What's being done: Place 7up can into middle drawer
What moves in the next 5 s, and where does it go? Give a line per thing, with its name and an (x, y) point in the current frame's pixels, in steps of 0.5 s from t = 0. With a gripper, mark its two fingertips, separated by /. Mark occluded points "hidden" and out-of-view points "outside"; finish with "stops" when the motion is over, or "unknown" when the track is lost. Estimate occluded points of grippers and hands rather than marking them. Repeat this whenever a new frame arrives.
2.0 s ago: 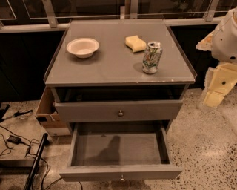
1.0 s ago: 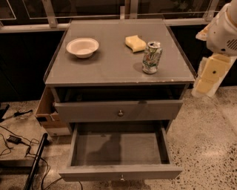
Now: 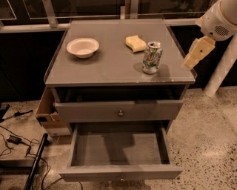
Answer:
robot gripper: (184, 68)/(196, 22) (175, 65)/(189, 26) (164, 67)/(177, 36) (161, 68)/(174, 38) (156, 69)/(170, 39) (151, 70)/(164, 40) (145, 71)/(159, 40) (141, 69)/(155, 41) (139, 66)/(150, 45) (139, 64)/(148, 46) (140, 62)/(147, 47)

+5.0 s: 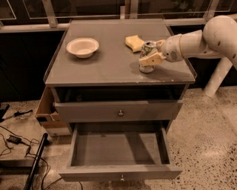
7up can: (149, 57) (149, 58) (151, 60) (154, 61) (153, 76) (151, 97) (149, 118) (145, 131) (145, 131) (141, 133) (134, 134)
robot gripper: (140, 62)/(147, 47) (140, 63)/(147, 48) (142, 65)/(150, 48) (144, 68)/(153, 48) (144, 83)/(152, 62) (142, 106)/(149, 84) (140, 128)/(145, 105) (136, 141)/(140, 121) (136, 141)/(140, 121) (132, 142)/(136, 123) (126, 142)/(129, 125)

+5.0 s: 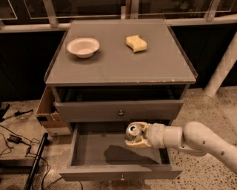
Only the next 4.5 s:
7up can: (134, 134) (126, 141) (123, 143) (121, 143) (120, 144) (119, 144) stops
robot gripper: (126, 142)/(129, 125) (118, 149)/(121, 133) (115, 151)/(118, 135) (114, 151)/(117, 136) (114, 151)/(116, 136) (113, 151)/(115, 137) (112, 151)/(114, 137) (113, 153)/(115, 136) (114, 159)/(118, 131) (115, 163)/(120, 128)

